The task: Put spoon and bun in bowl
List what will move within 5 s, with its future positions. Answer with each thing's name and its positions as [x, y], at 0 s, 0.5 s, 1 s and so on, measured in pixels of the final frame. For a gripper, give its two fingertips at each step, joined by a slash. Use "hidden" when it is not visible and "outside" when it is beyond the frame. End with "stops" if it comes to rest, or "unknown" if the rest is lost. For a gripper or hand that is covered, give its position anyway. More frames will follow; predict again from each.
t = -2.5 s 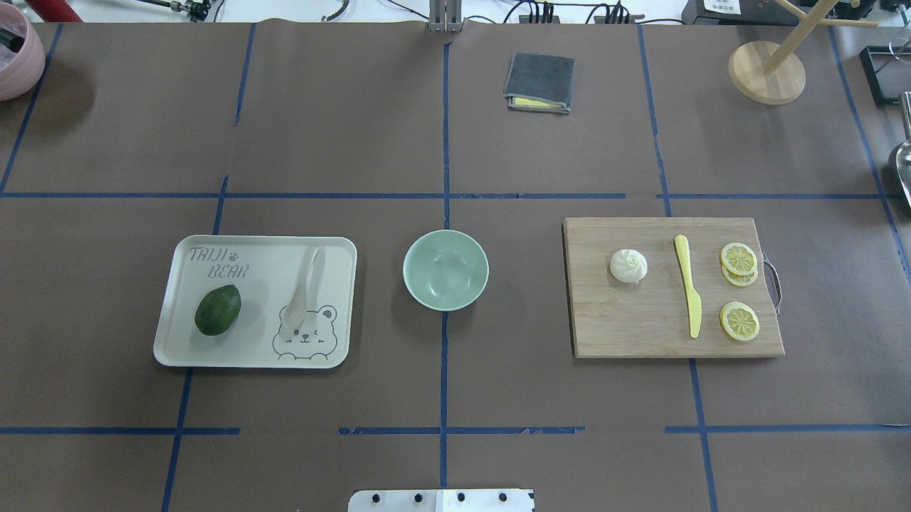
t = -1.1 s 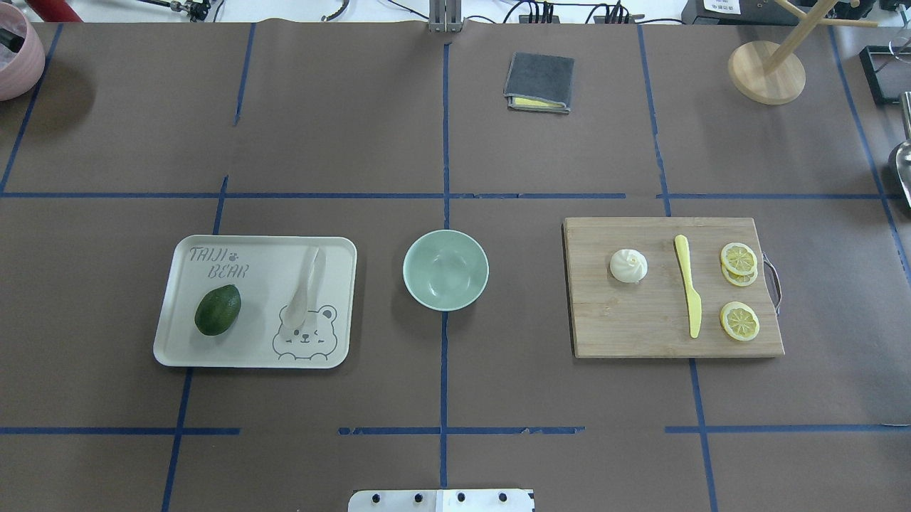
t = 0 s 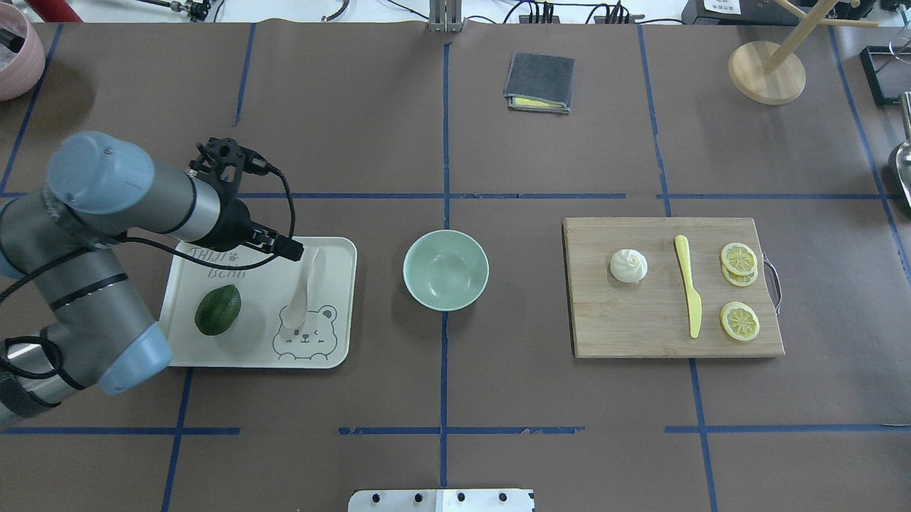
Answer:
white ceramic spoon: [303, 290] [303, 290] [303, 290] [303, 290] [303, 290] [304, 290] [338, 279] [409, 261] [435, 256] [447, 255] [448, 252]
robot's left gripper: [254, 238]/[298, 255] [277, 251]/[320, 267] [289, 267]/[323, 279] [295, 274]/[321, 284] [305, 278]/[313, 281] [308, 276]/[316, 278] [343, 268]/[351, 270] [415, 246]/[424, 246] [430, 242]/[439, 242] [423, 242]/[449, 243] [405, 236]/[444, 237]

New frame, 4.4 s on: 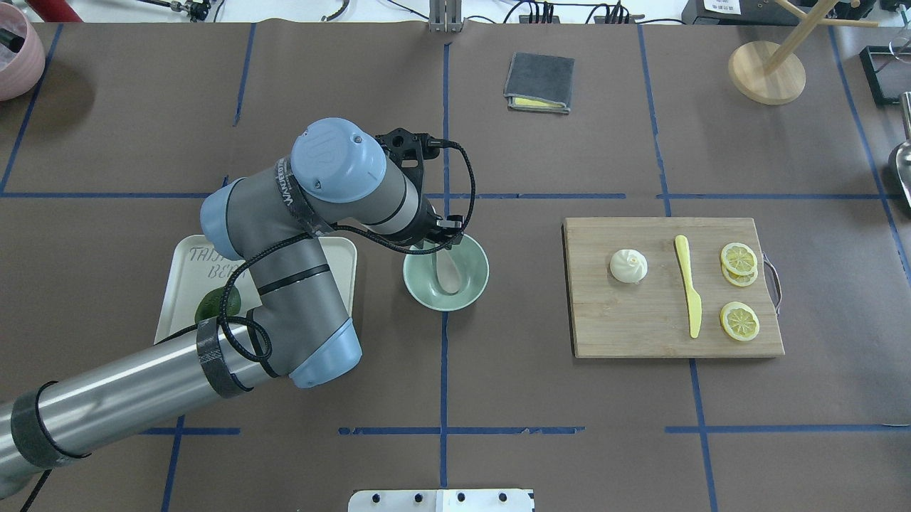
white steamed bun: [628, 266] [628, 266] [628, 266] [628, 266] [628, 266] [628, 266] [628, 266] [625, 265] [588, 262] [527, 256] [480, 268]
robot's left gripper: [428, 243]/[444, 243] [412, 239]/[451, 240] [353, 223]/[391, 228] [291, 219]/[328, 228] [287, 220]/[326, 231] [287, 221]/[326, 231] [287, 221]/[327, 231] [287, 220]/[328, 231] [285, 218]/[326, 229] [262, 225]/[303, 236] [253, 229]/[294, 240]
robot's right gripper: outside outside [824, 248]/[874, 247] [668, 256]/[721, 256] [607, 263]/[659, 264] [608, 270]/[658, 270] [610, 273]/[654, 273] [611, 272]/[638, 273] [592, 264]/[619, 265] [514, 257]/[543, 264] [436, 271]/[465, 280]

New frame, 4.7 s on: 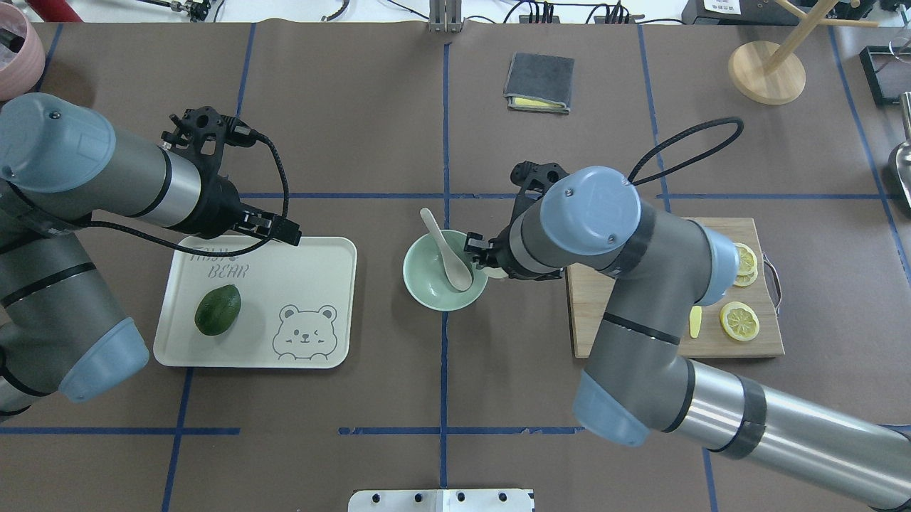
white steamed bun: [495, 262] [472, 271] [449, 280] [441, 284] stops
robot's left gripper: [256, 227]/[298, 238] [252, 229]/[294, 240] [252, 230]/[293, 241] [213, 205]/[254, 219] [1, 117]/[53, 148] outside outside outside outside outside outside
robot's right gripper: [481, 264]/[510, 271] [428, 271]/[457, 281] [425, 271]/[461, 282] [432, 252]/[485, 271] [582, 211]/[637, 227] [748, 242]/[805, 246] [897, 260]/outside outside outside outside outside

